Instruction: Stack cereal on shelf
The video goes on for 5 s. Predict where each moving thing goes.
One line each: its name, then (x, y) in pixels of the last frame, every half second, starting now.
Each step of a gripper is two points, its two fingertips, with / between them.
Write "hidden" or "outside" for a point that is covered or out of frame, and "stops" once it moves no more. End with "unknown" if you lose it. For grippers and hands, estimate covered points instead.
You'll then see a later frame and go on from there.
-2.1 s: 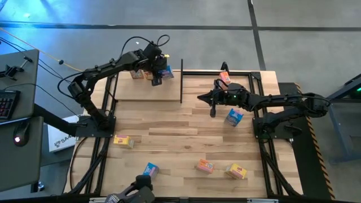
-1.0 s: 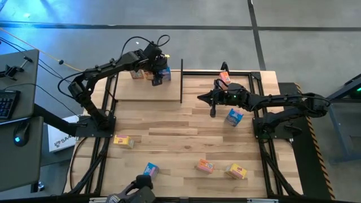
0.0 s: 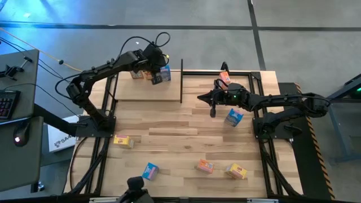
robot's left gripper: (159, 67)/(159, 68) (155, 68)/(155, 68) (157, 68)/(157, 68) (156, 66)/(156, 67) (161, 80)/(161, 80) (161, 75)/(161, 75) (163, 77)/(163, 77) (161, 88)/(161, 88) (159, 97)/(159, 97) (160, 99)/(160, 99) (160, 100)/(160, 100)
robot's right gripper: (197, 97)/(197, 97) (197, 97)/(197, 97) (197, 97)/(197, 97) (197, 97)/(197, 97) (197, 97)/(197, 97) (197, 97)/(197, 97) (197, 97)/(197, 97) (195, 106)/(196, 104) (214, 144)/(216, 133) (231, 172)/(236, 161) (237, 179)/(243, 168)

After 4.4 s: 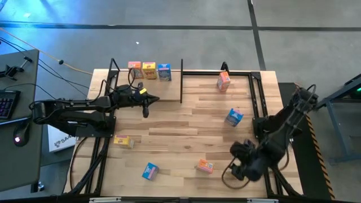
yellow cereal box: hidden hidden hidden hidden (195, 114) (179, 112) (168, 113) (165, 115) stops
robot's left gripper: (160, 99)/(160, 99) (160, 100)/(160, 100) (160, 101)/(160, 101) (160, 101)/(160, 101) (161, 103)/(161, 103) (159, 99)/(159, 99) (156, 100)/(156, 100) (155, 100)/(155, 100) (156, 102)/(156, 102) (157, 105)/(157, 106) (157, 106)/(159, 115)
robot's right gripper: (229, 168)/(234, 157) (237, 179)/(242, 168) (235, 179)/(240, 170) (234, 175)/(237, 169) (215, 142)/(217, 135) (182, 117)/(182, 111) (169, 117)/(169, 111) (164, 118)/(164, 110) (171, 116)/(170, 107) (182, 118)/(181, 117) (191, 118)/(191, 116)

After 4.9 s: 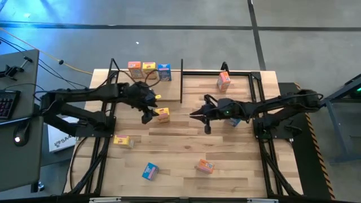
yellow cereal box: (162, 115) (162, 115) (162, 115) (162, 114) (153, 90) (150, 81) (150, 78) (148, 79) stops
robot's left gripper: (157, 107)/(159, 115) (160, 107)/(162, 117) (160, 107)/(162, 116) (160, 108)/(160, 114) (152, 87)/(152, 94) (146, 76)/(147, 82) (147, 72)/(149, 78) (145, 76)/(146, 82) (145, 72)/(146, 81) (145, 70)/(147, 79) (142, 81)/(142, 81)

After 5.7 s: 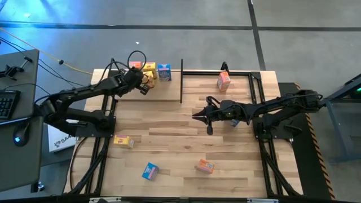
blue cereal box: (234, 117) (234, 117) (234, 117) (234, 117) (234, 117) (234, 117) (234, 118) (227, 115) (210, 112) (190, 114) (176, 115)
robot's left gripper: (140, 78)/(140, 78) (141, 74)/(142, 74) (141, 71)/(141, 71) (149, 82)/(149, 82) (150, 83)/(150, 83) (150, 83)/(150, 83) (150, 84)/(150, 84) (150, 86)/(150, 86) stops
robot's right gripper: (192, 117)/(192, 116) (192, 117)/(192, 116) (192, 117)/(192, 116) (222, 120)/(223, 115) (233, 117)/(240, 108) (232, 118)/(238, 109) (229, 118)/(233, 111) (225, 117)/(229, 112) (216, 110)/(219, 105) (187, 118)/(189, 112) (176, 116)/(176, 110)

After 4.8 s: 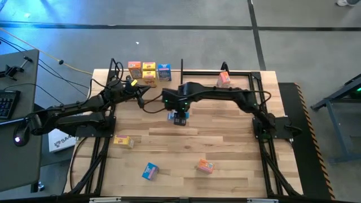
blue cereal box: (178, 115) (173, 115) (168, 115) (165, 114) (165, 114) (165, 114) (165, 113) (165, 112) (164, 111) (165, 91) (165, 85)
robot's left gripper: (151, 87)/(151, 87) (151, 88)/(151, 88) (152, 91)/(152, 91) (154, 98)/(154, 98) (155, 104)/(156, 109) (163, 107)/(162, 117) (164, 108)/(164, 118) (166, 110)/(165, 117) (164, 106)/(163, 112) (165, 85)/(165, 91) (165, 78)/(165, 84)
robot's right gripper: (178, 116)/(178, 110) (171, 116)/(172, 109) (173, 116)/(173, 108) (178, 116)/(178, 115) (189, 115)/(189, 114) (189, 118)/(189, 118) stops

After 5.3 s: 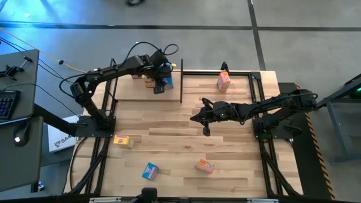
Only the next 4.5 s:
robot's left gripper: (166, 77)/(166, 84) (164, 76)/(165, 82) (163, 75)/(164, 83) (165, 72)/(166, 81) (161, 89)/(161, 90) (161, 85)/(161, 85) (163, 84)/(163, 84) (157, 85)/(157, 85) (159, 83)/(159, 83) (161, 89)/(161, 89)
robot's right gripper: (190, 119)/(190, 119) (190, 119)/(190, 119) (190, 119)/(190, 119) (190, 119)/(190, 119) (190, 120)/(190, 120) (190, 120)/(190, 119) (190, 120)/(190, 119) (190, 120)/(190, 119) (190, 119)/(190, 119) (206, 101)/(206, 101)

